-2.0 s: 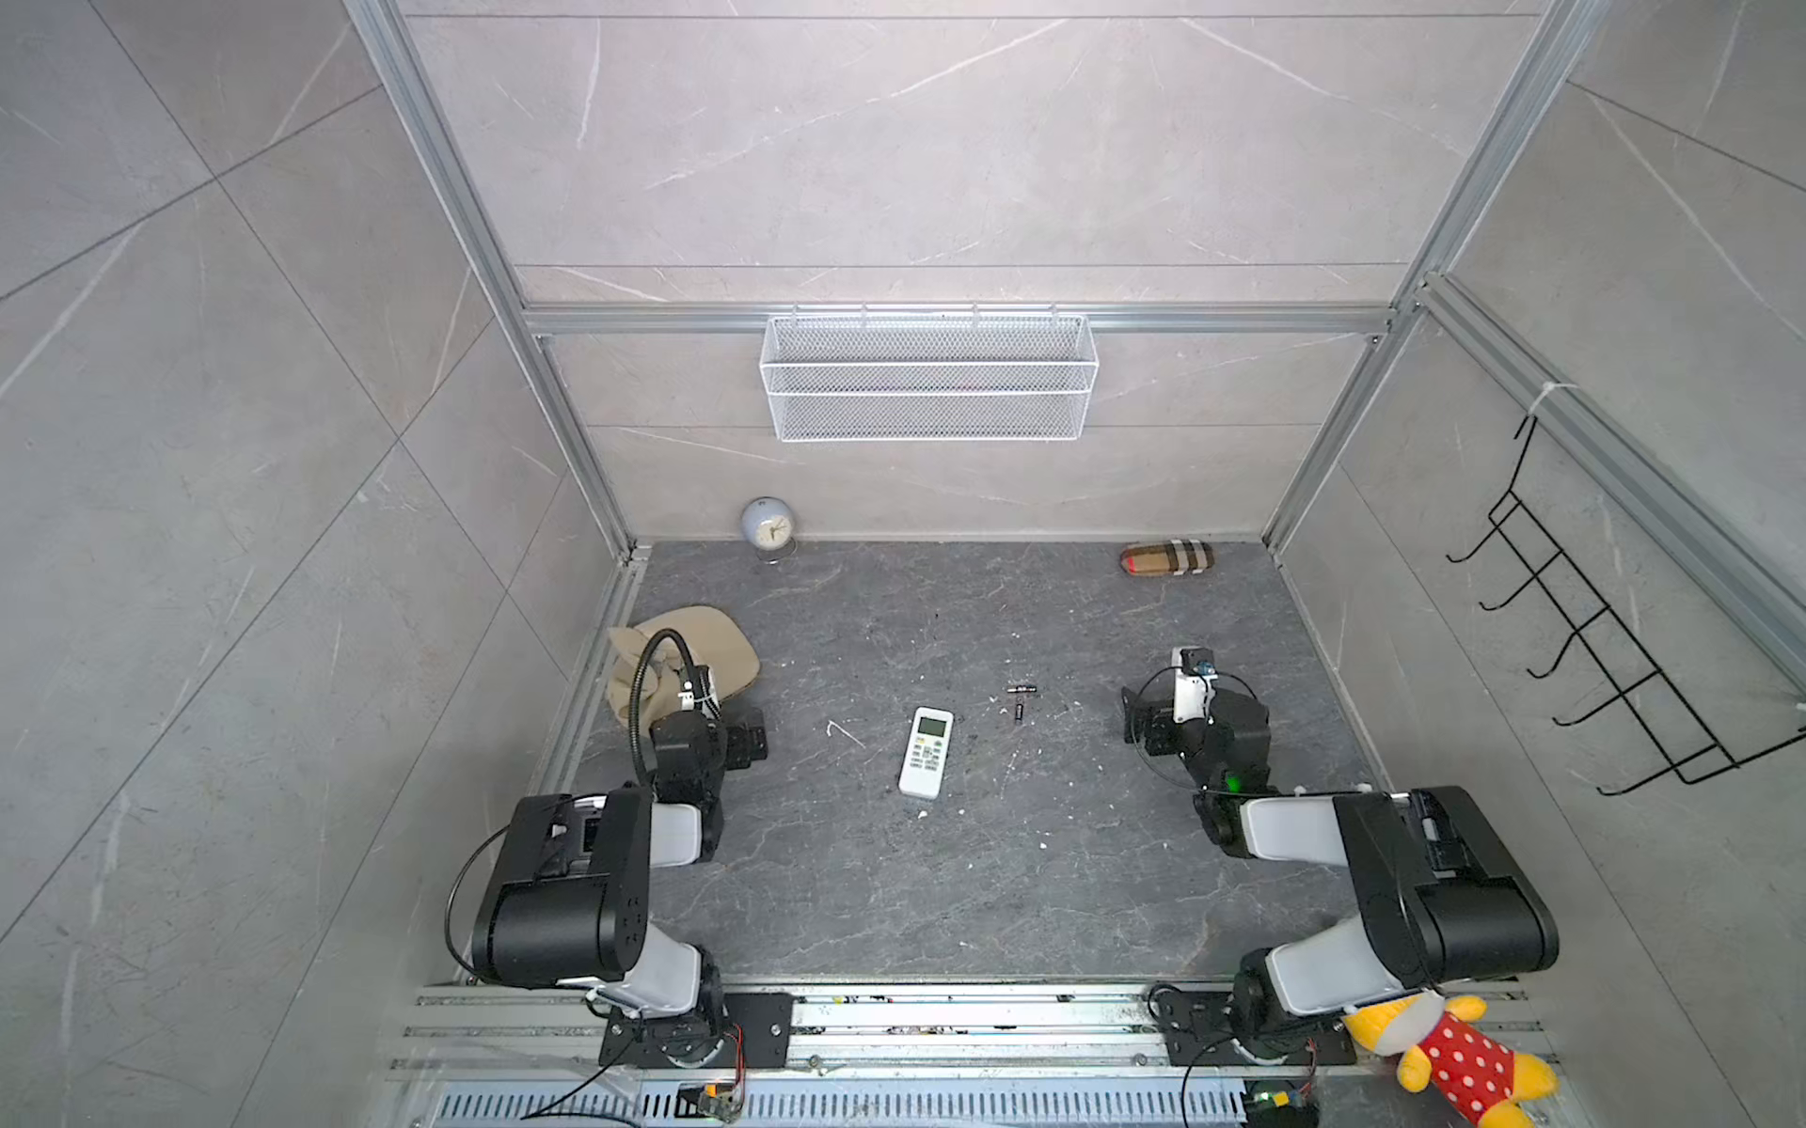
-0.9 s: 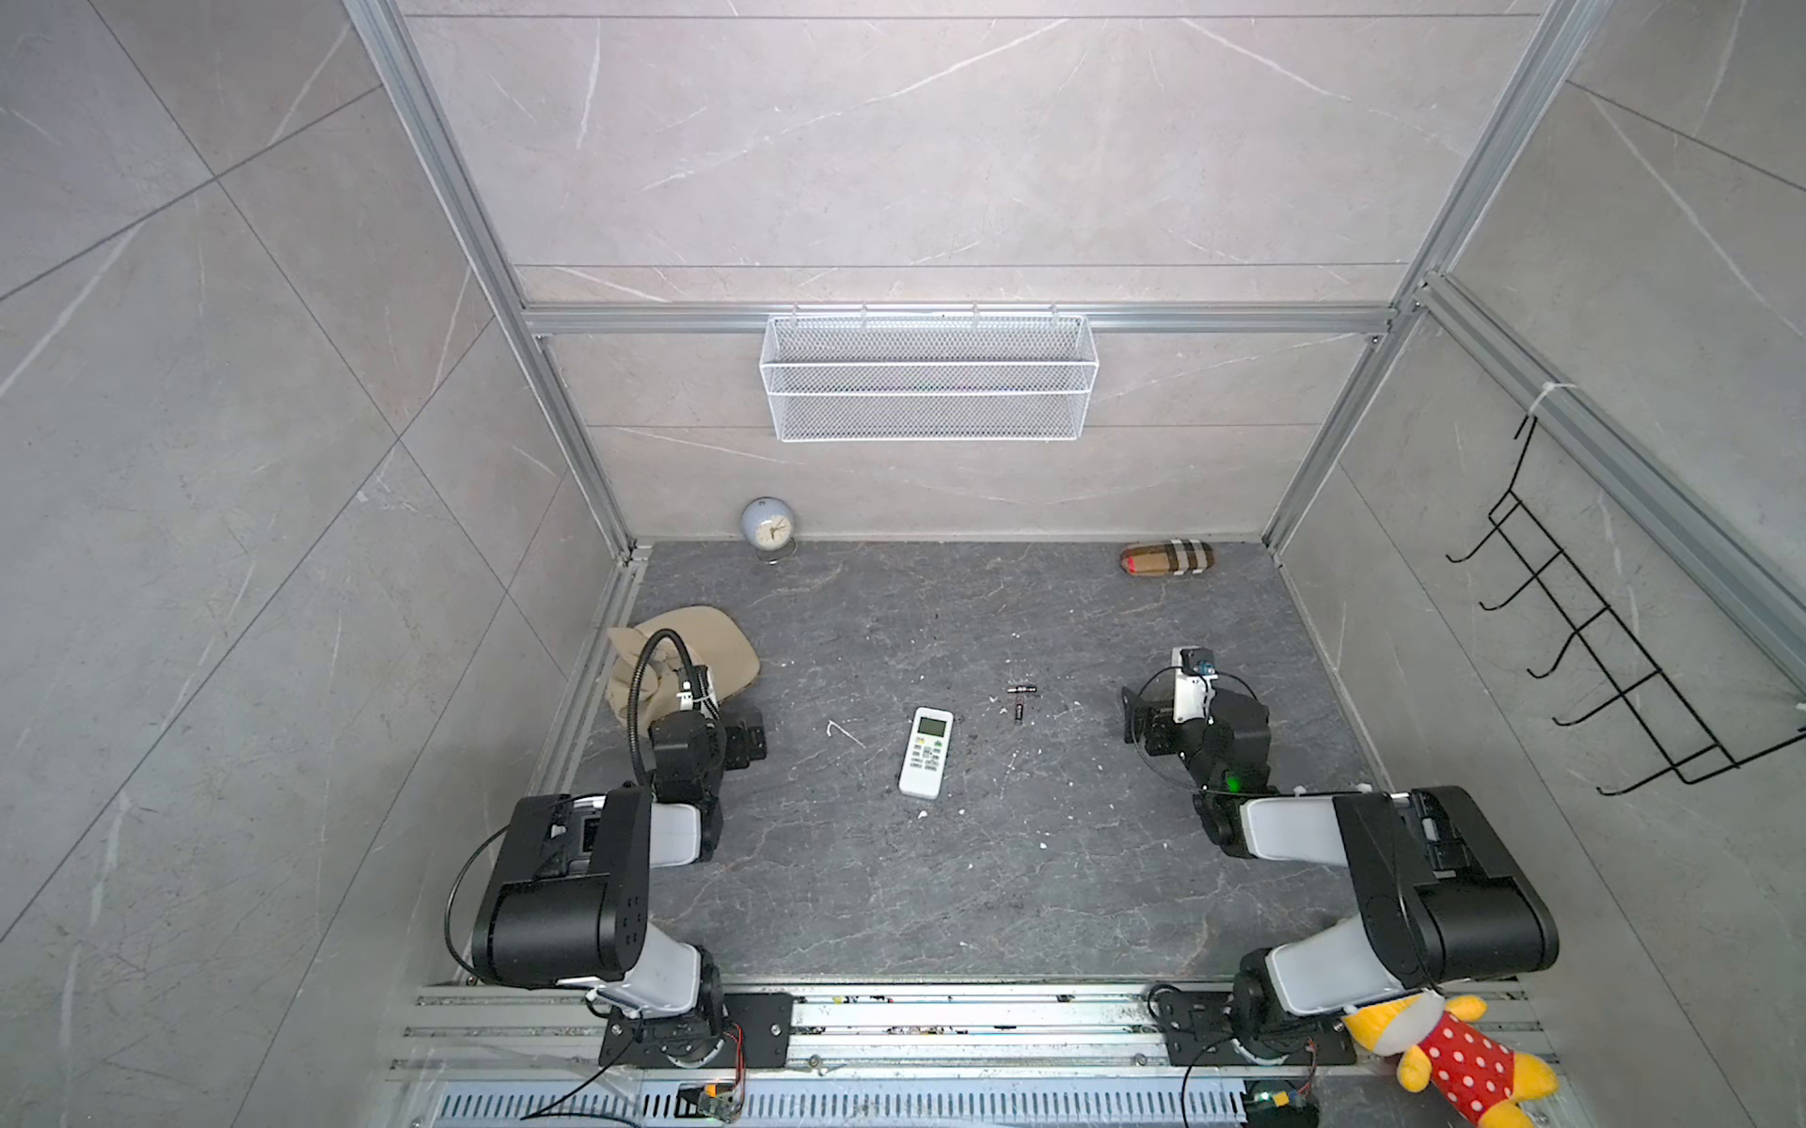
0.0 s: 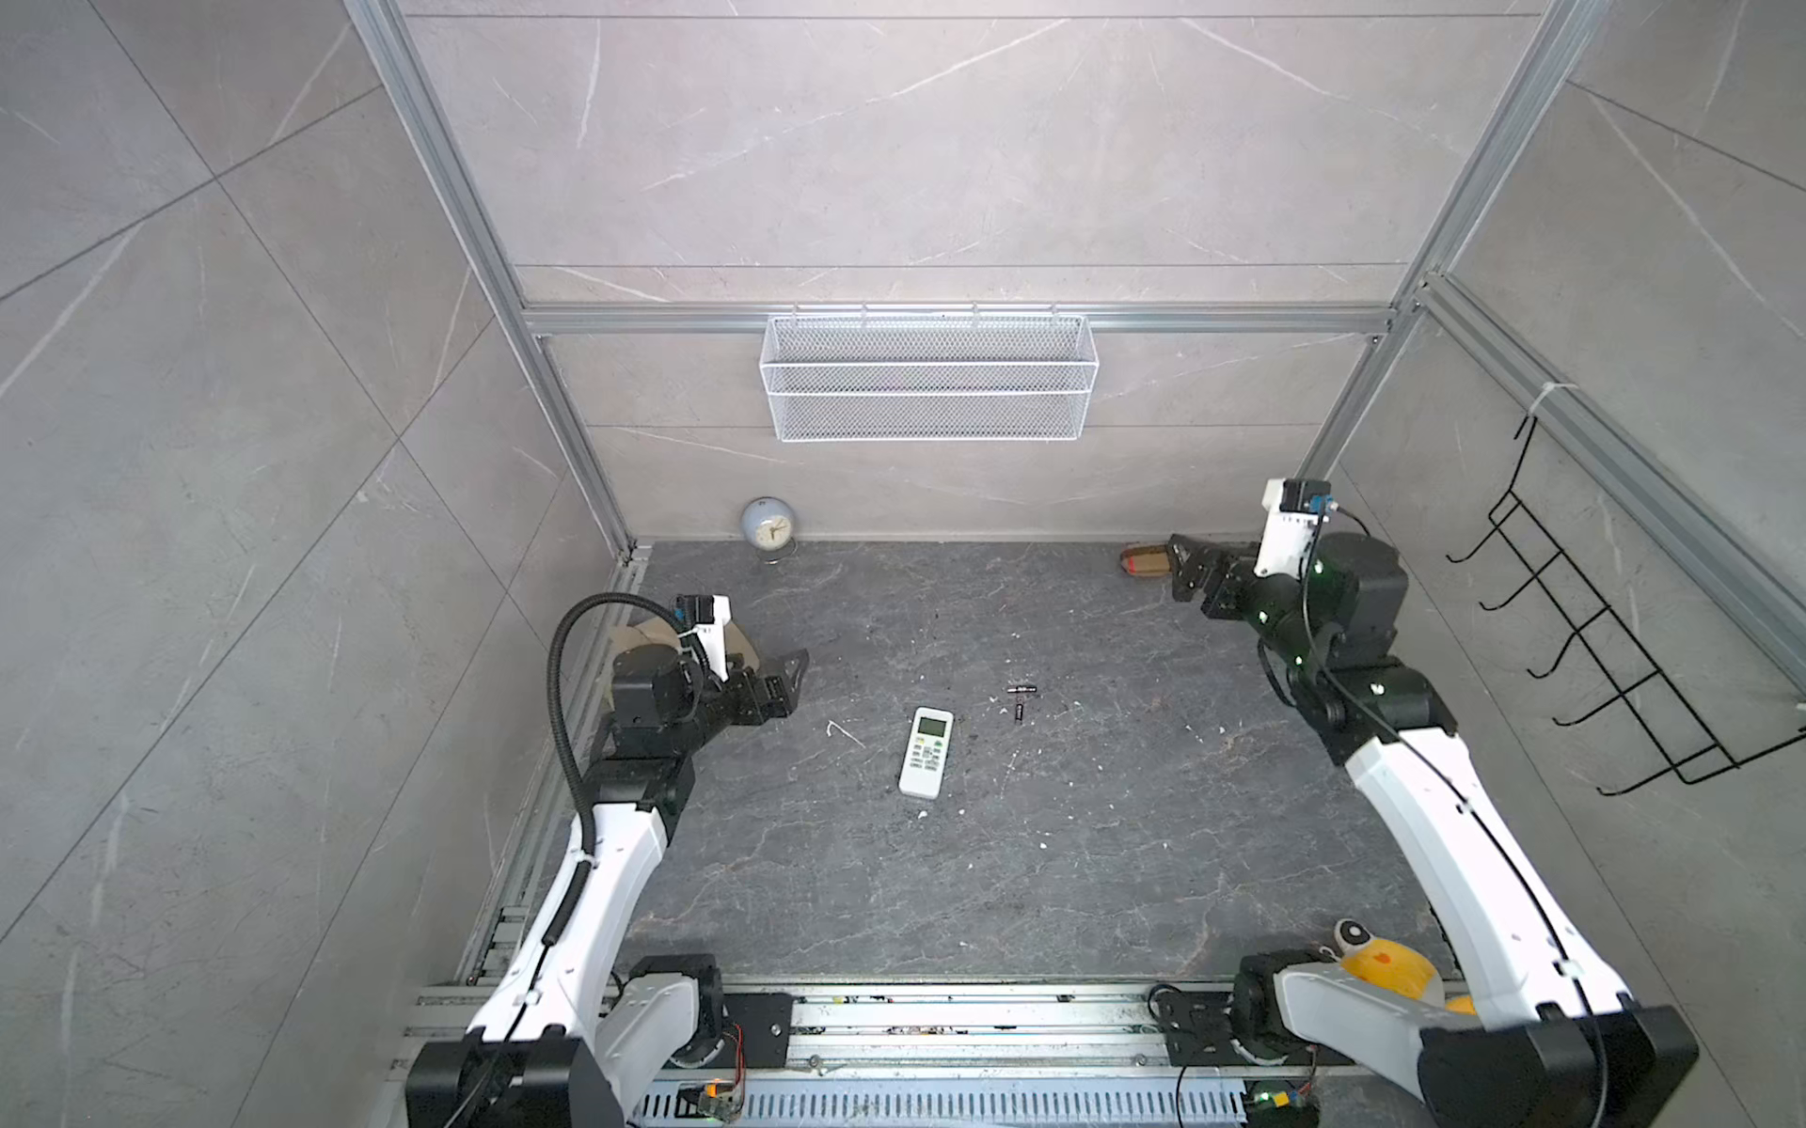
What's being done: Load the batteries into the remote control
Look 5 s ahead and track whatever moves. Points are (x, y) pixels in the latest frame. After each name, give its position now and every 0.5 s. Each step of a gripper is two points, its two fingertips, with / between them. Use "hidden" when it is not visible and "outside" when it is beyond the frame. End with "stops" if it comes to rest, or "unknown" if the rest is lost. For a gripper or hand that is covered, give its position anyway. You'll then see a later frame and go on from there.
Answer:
white remote control: (926, 753) (926, 753) (926, 753) (926, 753) (926, 753) (926, 753) (926, 753) (926, 753) (936, 742) (934, 673) (949, 651)
robot's left gripper: (743, 659)/(803, 656) (754, 687)/(808, 675) (704, 709)/(759, 671) (748, 747)/(799, 702) (832, 726)/(903, 719) (908, 734)/(967, 749) (902, 751)/(957, 768) (903, 755)/(944, 764) (923, 755)/(960, 751) (929, 691)/(951, 673) (950, 667)/(958, 643)
robot's right gripper: (1169, 542)/(1243, 549) (1144, 616)/(1211, 638) (1183, 617)/(1251, 649) (1157, 650)/(1220, 677) (1137, 698)/(1197, 724) (1120, 710)/(1176, 729) (1114, 720)/(1167, 739) (1109, 720)/(1160, 739) (1098, 718)/(1138, 743) (1033, 704)/(1052, 728) (984, 672)/(991, 698)

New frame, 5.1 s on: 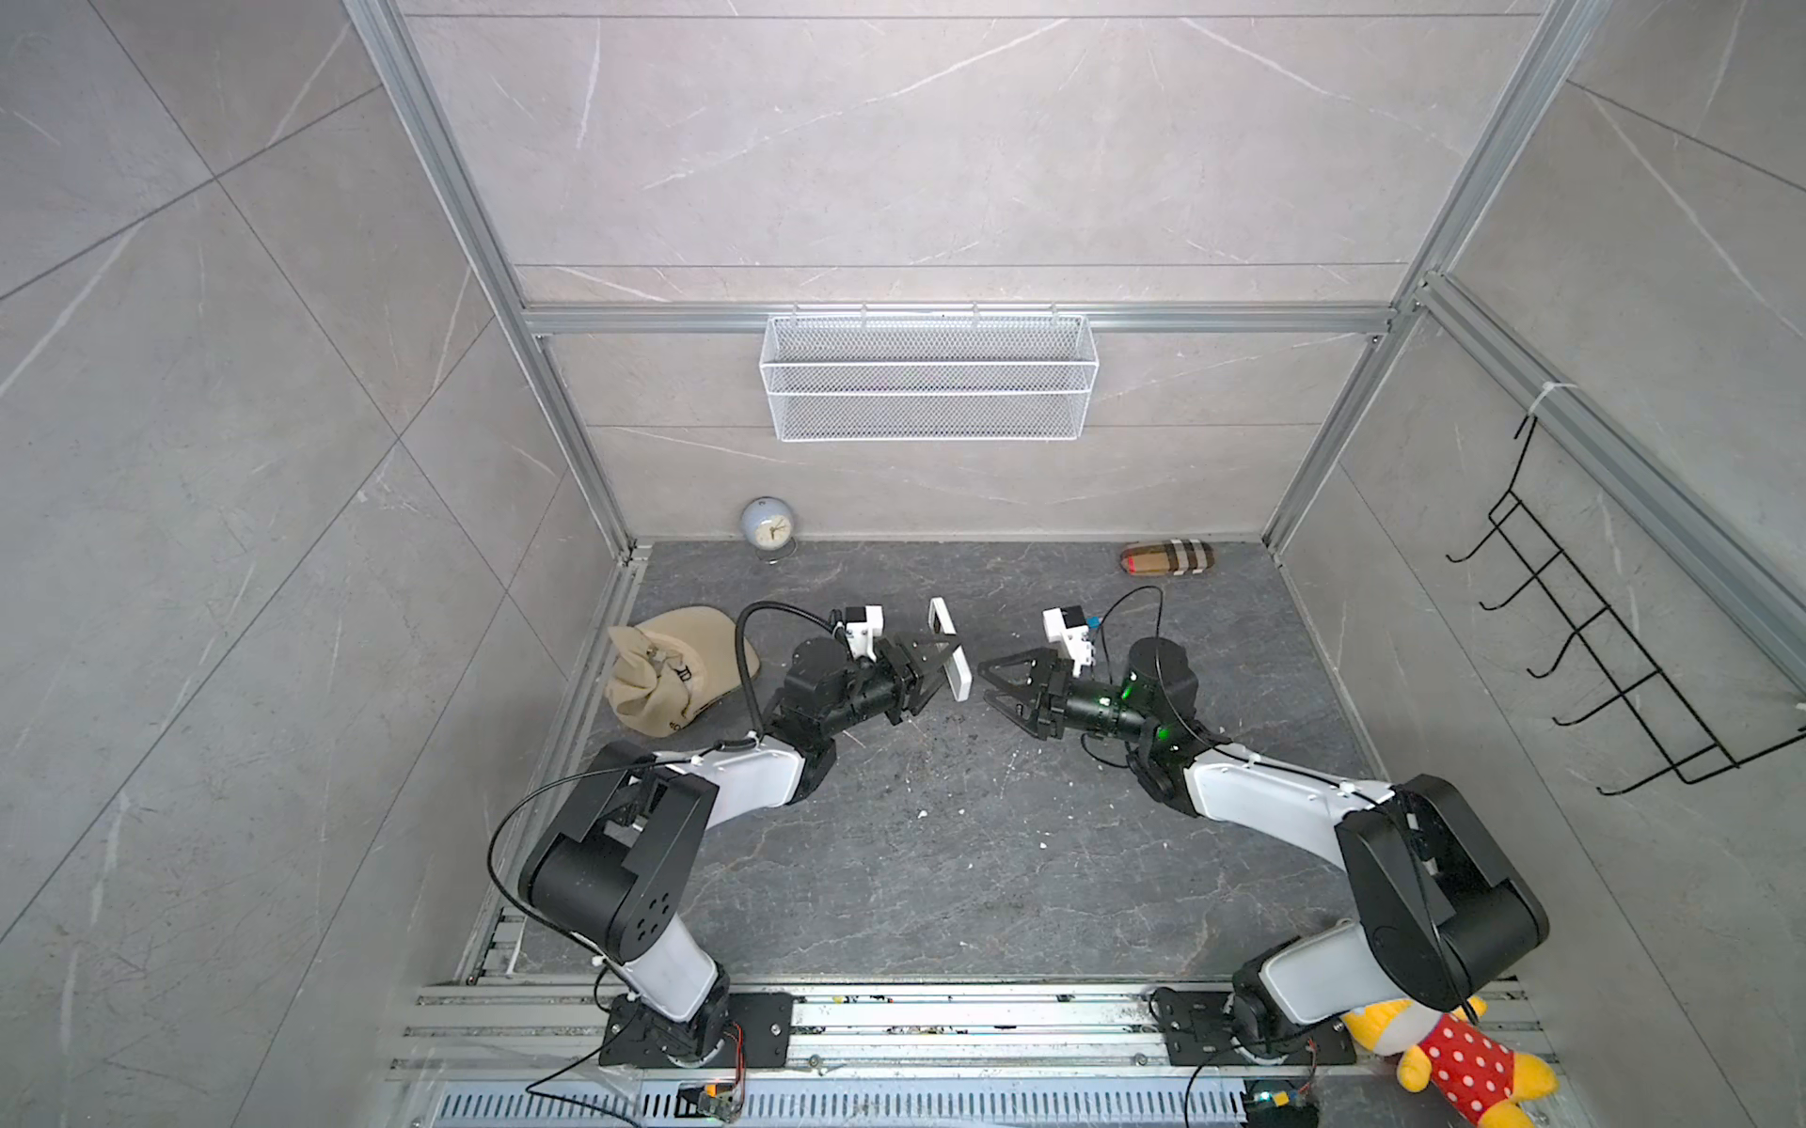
white remote control: (951, 649) (957, 646) (962, 646) (962, 645) (961, 643) (965, 650) (954, 671) (938, 689) (931, 694) (915, 688) (886, 691)
white battery cover: hidden hidden hidden hidden hidden hidden (965, 699) (951, 716) hidden hidden (906, 710)
robot's left gripper: (952, 666)/(959, 642) (962, 663)/(966, 639) (968, 664)/(970, 640) (968, 665)/(971, 642) (964, 679)/(971, 645) (933, 671)/(941, 634) (915, 660)/(931, 626) (919, 663)/(930, 640) (920, 660)/(924, 651) (907, 667)/(910, 658) (871, 671)/(872, 663)
robot's right gripper: (978, 669)/(984, 695) (959, 665)/(966, 688) (953, 666)/(959, 687) (953, 666)/(958, 684) (953, 670)/(959, 686) (960, 679)/(974, 691) (943, 706)/(970, 705) (924, 722)/(954, 713) (922, 724)/(956, 711) (901, 725)/(955, 704) (919, 700)/(971, 715)

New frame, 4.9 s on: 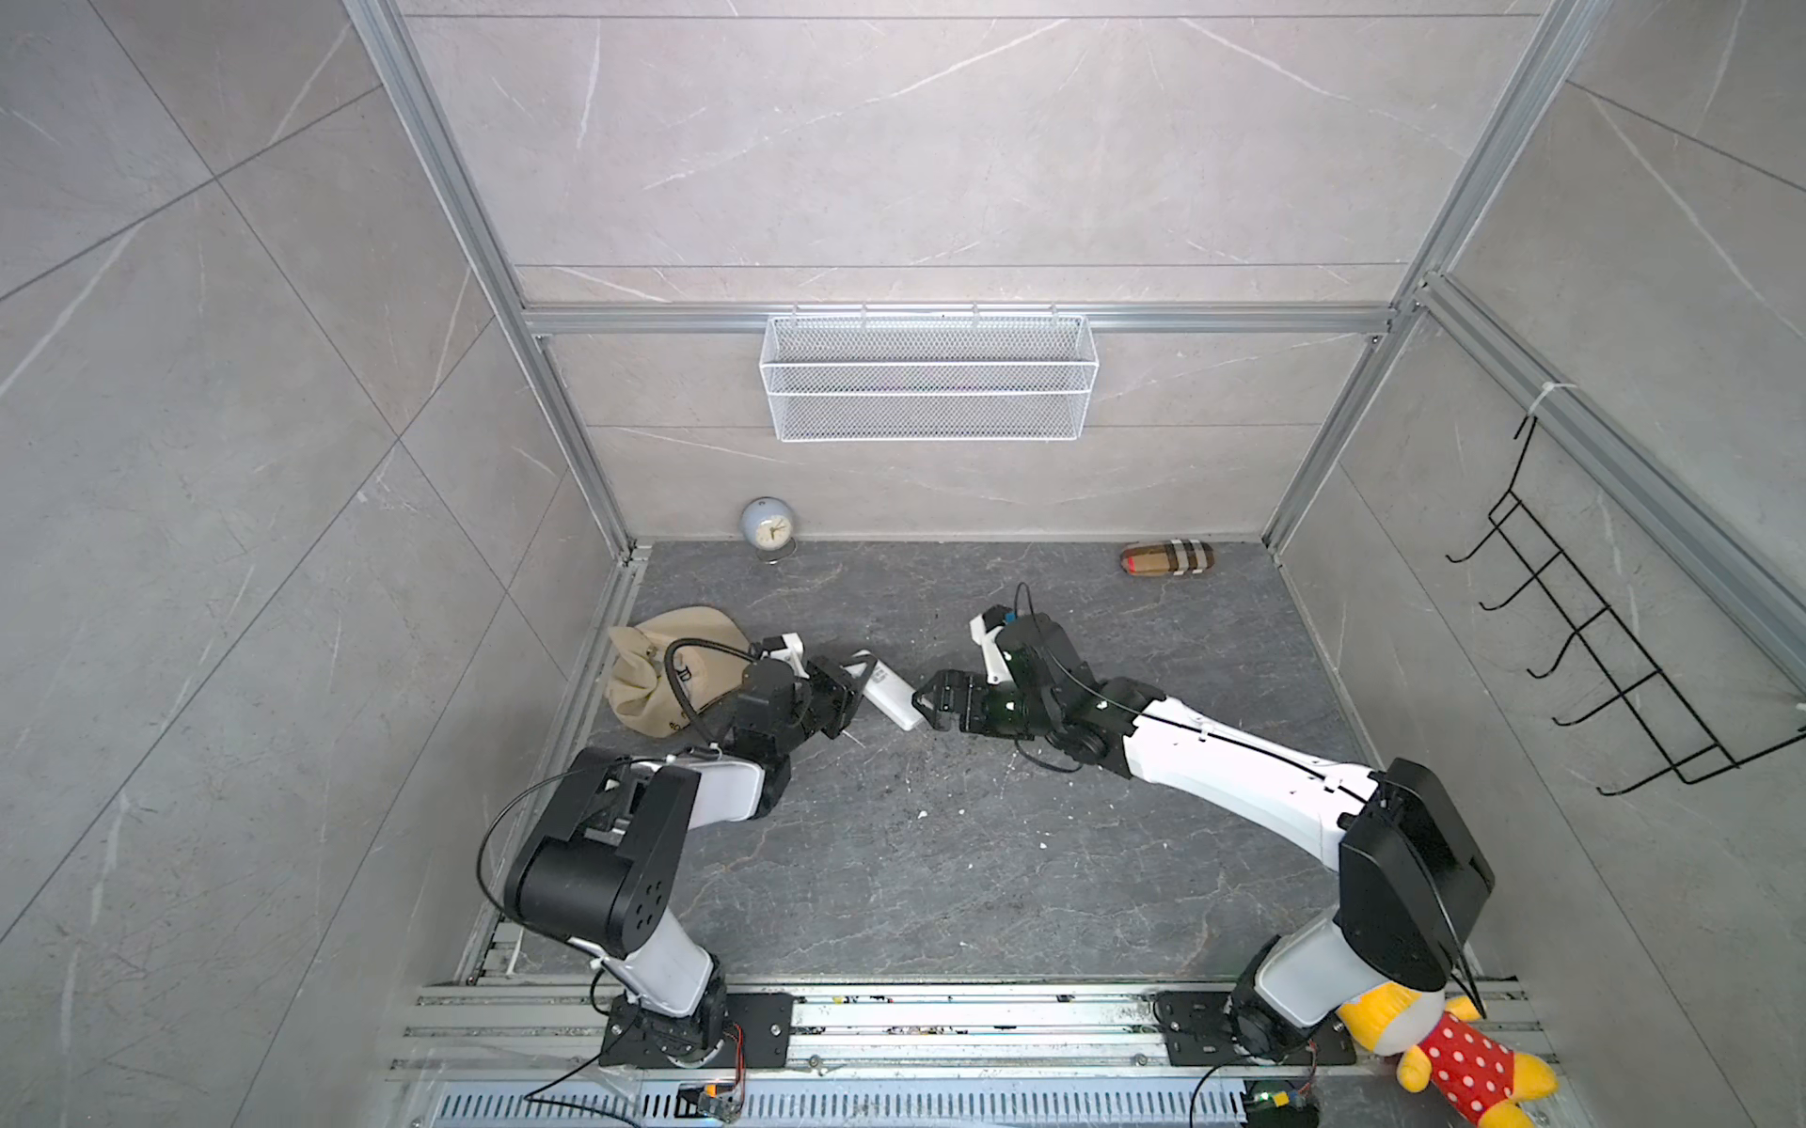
robot's right gripper: (914, 700)/(969, 707) (901, 692)/(931, 721) (895, 692)/(915, 720) (890, 697)/(902, 715) (892, 708)/(903, 723) (896, 714)/(908, 728) (905, 718)/(917, 730) (917, 724)/(940, 737) (896, 711)/(925, 741) (889, 707)/(908, 734) (887, 708)/(903, 728)

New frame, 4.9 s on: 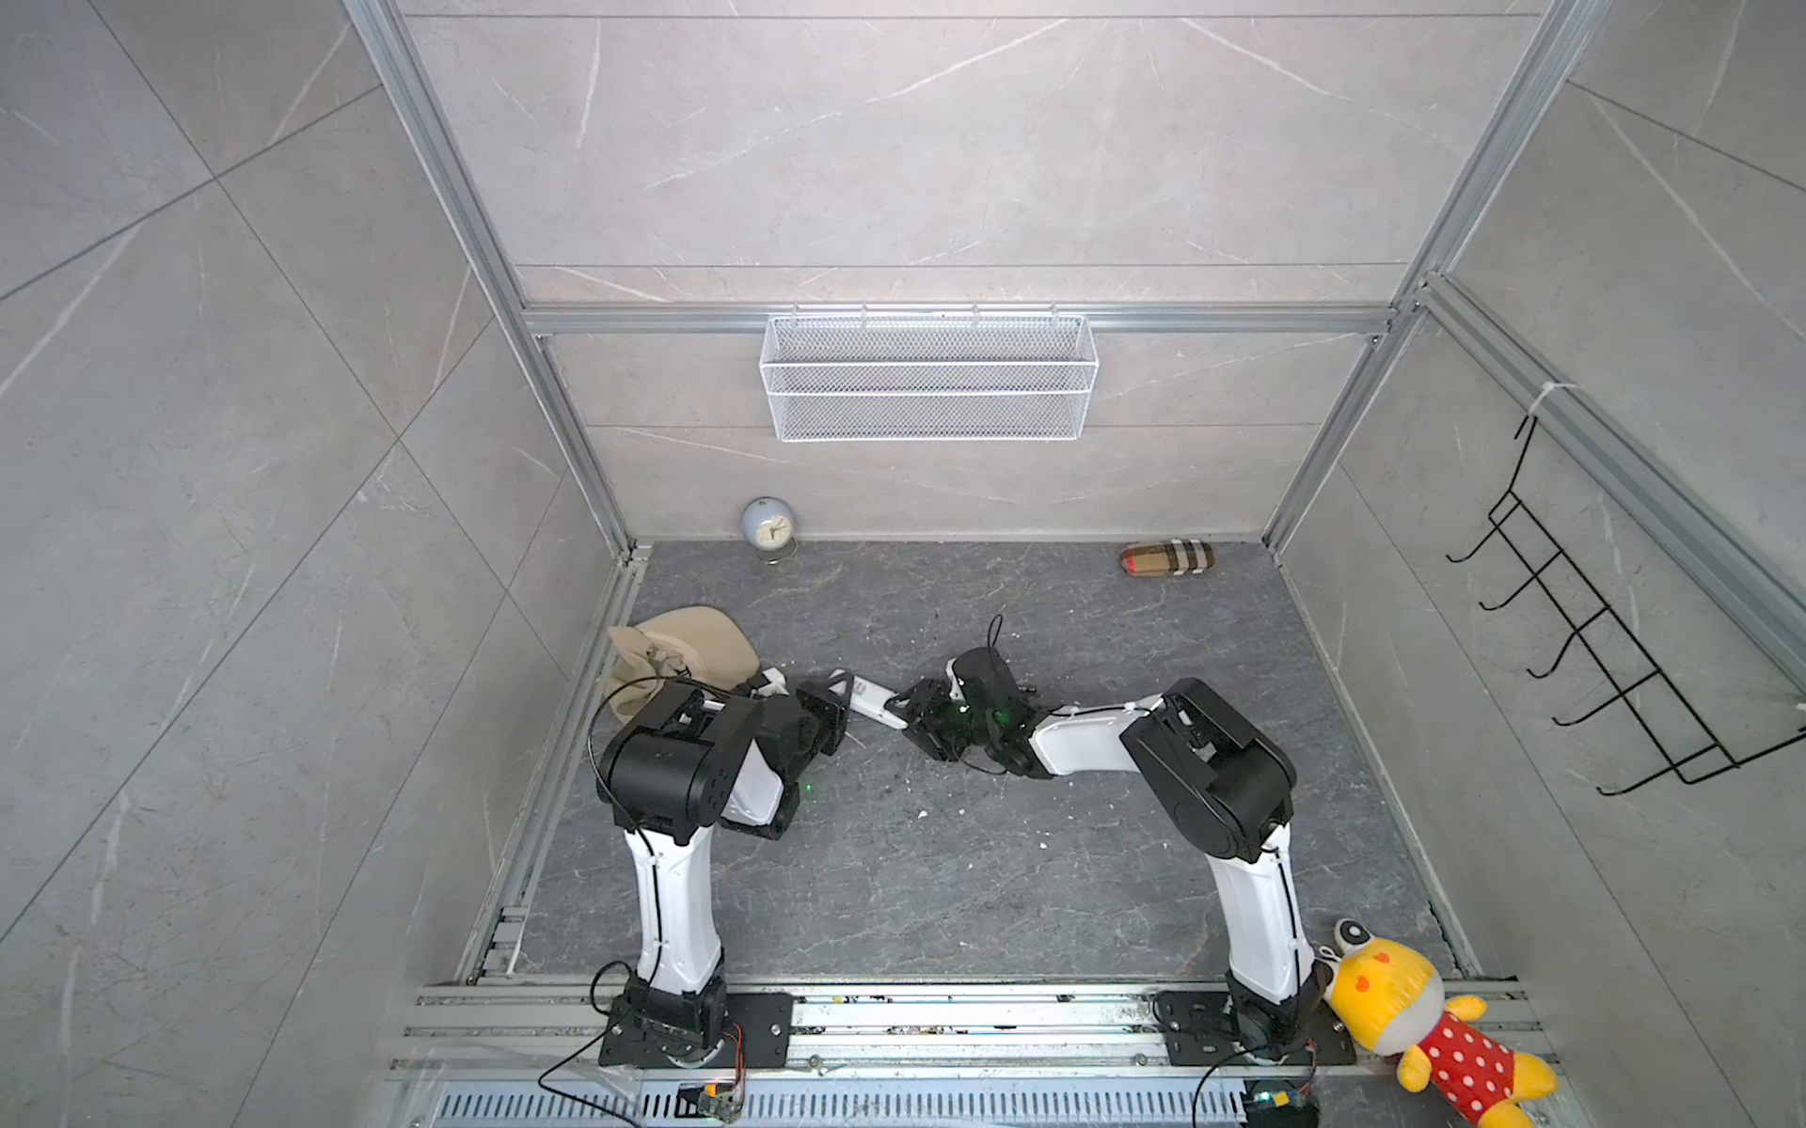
white battery cover: (897, 713) (901, 720) (904, 723) (895, 716) (895, 715) (895, 709) (895, 705) (898, 711) (903, 744) (911, 815) (914, 843)
robot's right gripper: (886, 706)/(904, 729) (894, 714)/(906, 729) (902, 720)/(920, 733) (915, 716)/(943, 732) (896, 699)/(921, 730) (892, 695)/(909, 726) (890, 688)/(905, 718) (890, 690)/(900, 708) (901, 700)/(913, 716) (913, 711)/(930, 725) (924, 718)/(947, 728)

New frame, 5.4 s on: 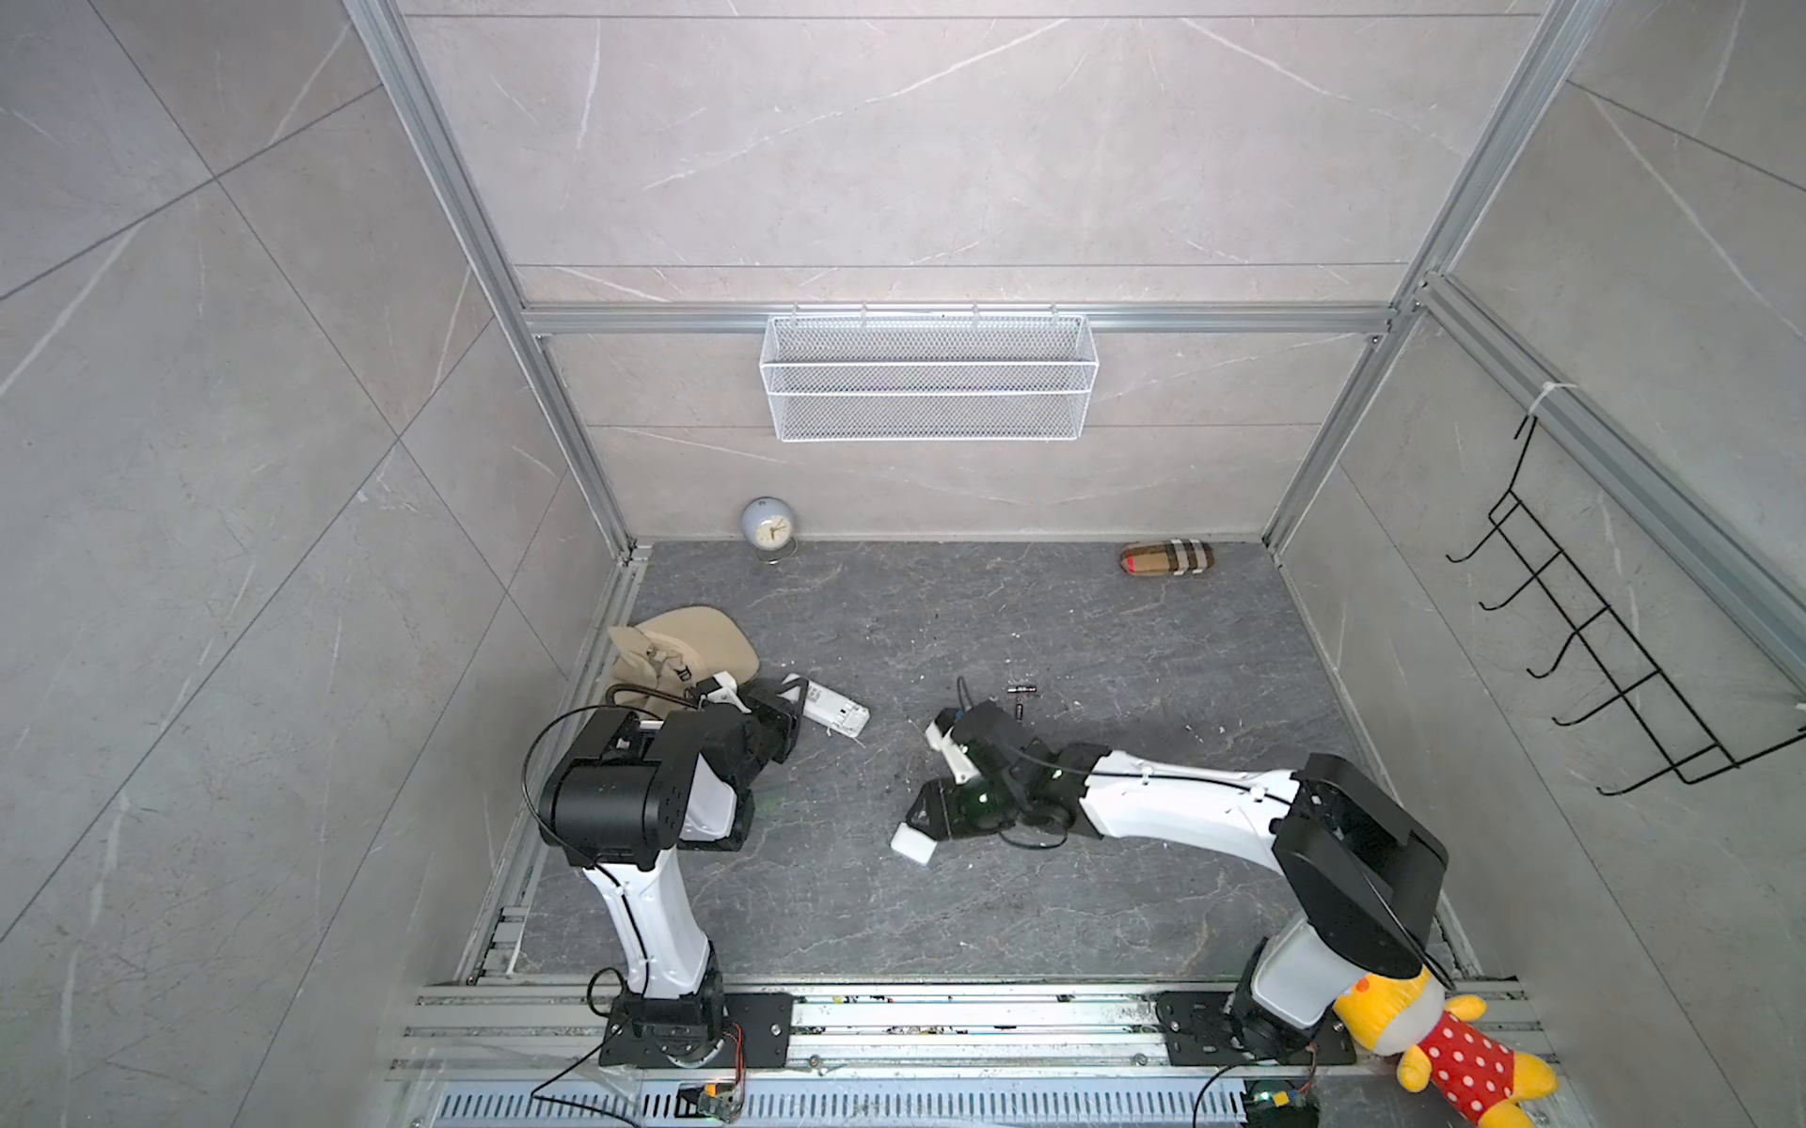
white remote control: (824, 705) (826, 706) (824, 702) (818, 699) (818, 697) (816, 697) (818, 689) (848, 649) (859, 639) stops
white battery cover: (914, 843) (914, 843) hidden hidden (962, 787) hidden hidden (948, 728) stops
robot's left gripper: (806, 691)/(807, 683) (805, 691)/(806, 683) (801, 683)/(803, 676) (797, 680)/(800, 673) (797, 678)/(799, 671) (794, 675)/(797, 668) (796, 671)/(798, 663) (831, 628)/(832, 621) (847, 625)/(847, 617) stops
robot's right gripper: (908, 821)/(937, 818) (889, 896)/(920, 882) (884, 826)/(914, 817) (912, 810)/(943, 800) (952, 845)/(985, 834) (921, 784)/(953, 777) (923, 750)/(962, 747) (885, 667)/(910, 690) (868, 644)/(879, 664) (863, 633)/(871, 651) (860, 626)/(864, 634)

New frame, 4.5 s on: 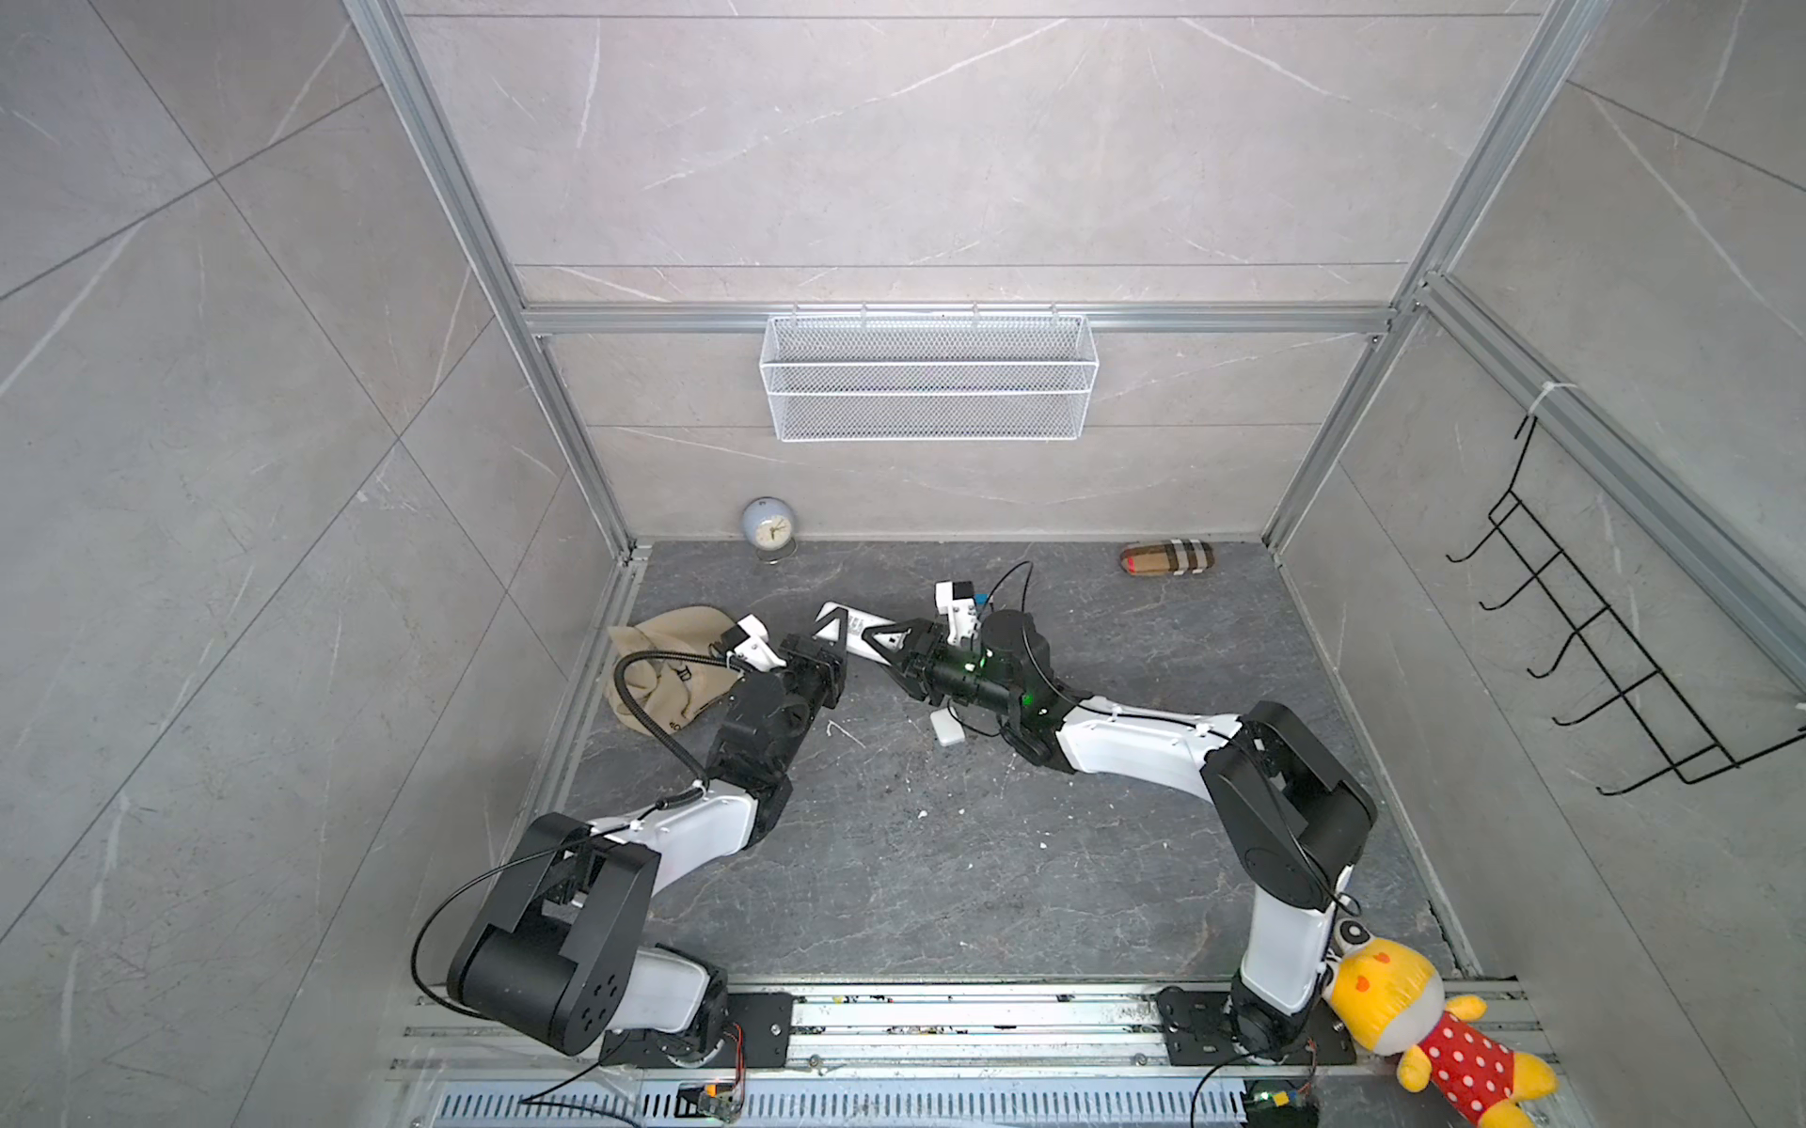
robot's left gripper: (845, 619)/(844, 611) (845, 622)/(844, 609) (825, 647)/(826, 612) (844, 637)/(845, 606) (854, 622)/(853, 603) (856, 613)/(855, 605) (852, 641)/(852, 633) stops
robot's right gripper: (863, 634)/(872, 651) (860, 626)/(864, 634) (907, 616)/(910, 623) (880, 623)/(883, 631) (861, 624)/(863, 632) (861, 619)/(862, 627) (920, 654)/(943, 675) (1019, 713)/(1057, 718) (1008, 714)/(1041, 719) (1010, 717)/(1033, 720) (1006, 709)/(1022, 711)

